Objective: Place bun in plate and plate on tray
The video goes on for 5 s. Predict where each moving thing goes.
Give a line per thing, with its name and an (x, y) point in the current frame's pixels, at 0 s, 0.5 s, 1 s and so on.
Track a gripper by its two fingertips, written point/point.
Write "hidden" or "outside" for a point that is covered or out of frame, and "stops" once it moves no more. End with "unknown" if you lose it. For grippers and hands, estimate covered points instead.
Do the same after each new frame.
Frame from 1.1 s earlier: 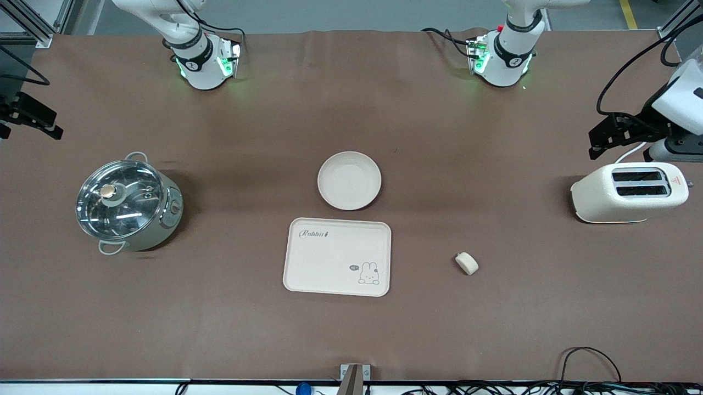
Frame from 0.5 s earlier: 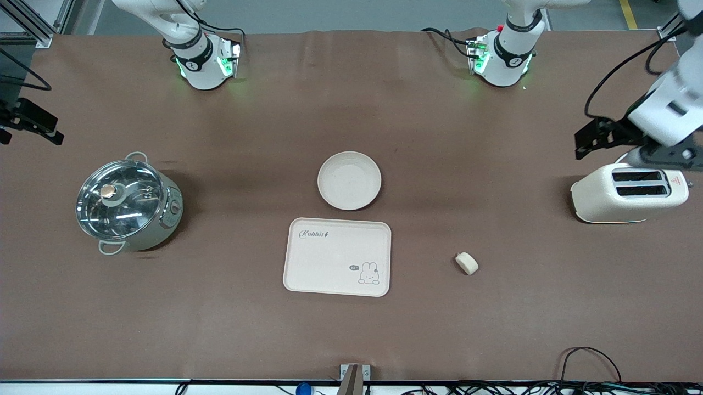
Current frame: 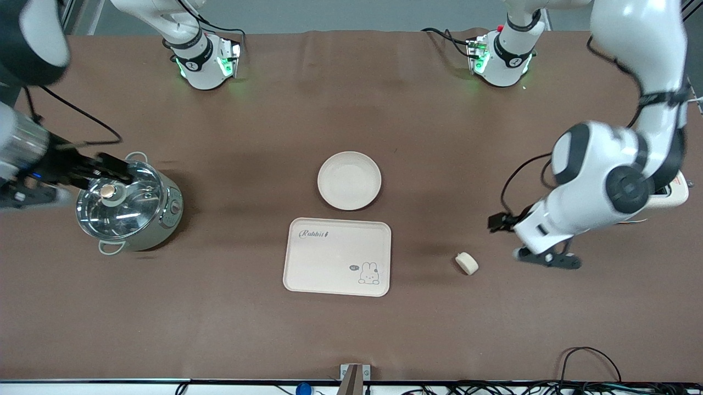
small white bun: (467, 263) (467, 263) hidden hidden (404, 227) hidden hidden (348, 202) (351, 208) (351, 232) (348, 257)
round cream plate: (349, 180) (349, 180) (349, 180) (349, 180) (349, 180) (349, 180) (349, 180) (350, 181) (351, 189) (345, 219) (341, 243)
robot's left gripper: (494, 227)/(529, 233) (459, 261)/(489, 267) (450, 263)/(476, 270) (461, 267)/(467, 269) (436, 252)/(439, 252) (368, 207)/(370, 206) (349, 194)/(360, 190) (357, 206)/(386, 200) (437, 228)/(472, 227) (506, 227)/(545, 224) (543, 199)/(587, 196)
robot's right gripper: (89, 185)/(129, 180) (181, 220)/(213, 215) (242, 211)/(272, 209) (298, 176)/(326, 178) (305, 172)/(332, 174) (310, 177)/(327, 179) (318, 179)/(323, 180) (321, 181)/(323, 181) (323, 184)/(326, 184) (312, 216)/(314, 216) (311, 239)/(313, 239)

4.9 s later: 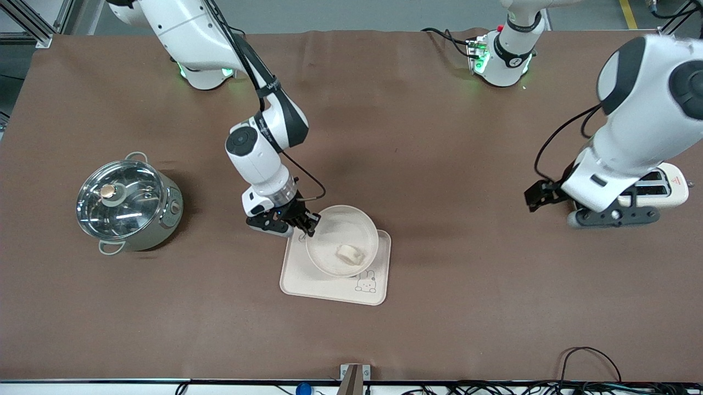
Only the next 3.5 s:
small white bun: (349, 255) (344, 265) (338, 276) stops
round cream plate: (342, 240) (337, 252) (332, 263) stops
robot's left gripper: (533, 208)/(575, 205) (572, 159)/(620, 155) (571, 160)/(617, 160) (575, 161)/(620, 161) (571, 163)/(615, 164) (570, 167)/(614, 168) (578, 164)/(625, 164) (568, 154)/(617, 155)
robot's right gripper: (310, 235)/(312, 235) (302, 254)/(303, 255) (301, 255)/(303, 255) (297, 253)/(307, 256) (284, 249)/(310, 258) (205, 225)/(239, 227) (90, 168)/(132, 168) (3, 116)/(50, 118)

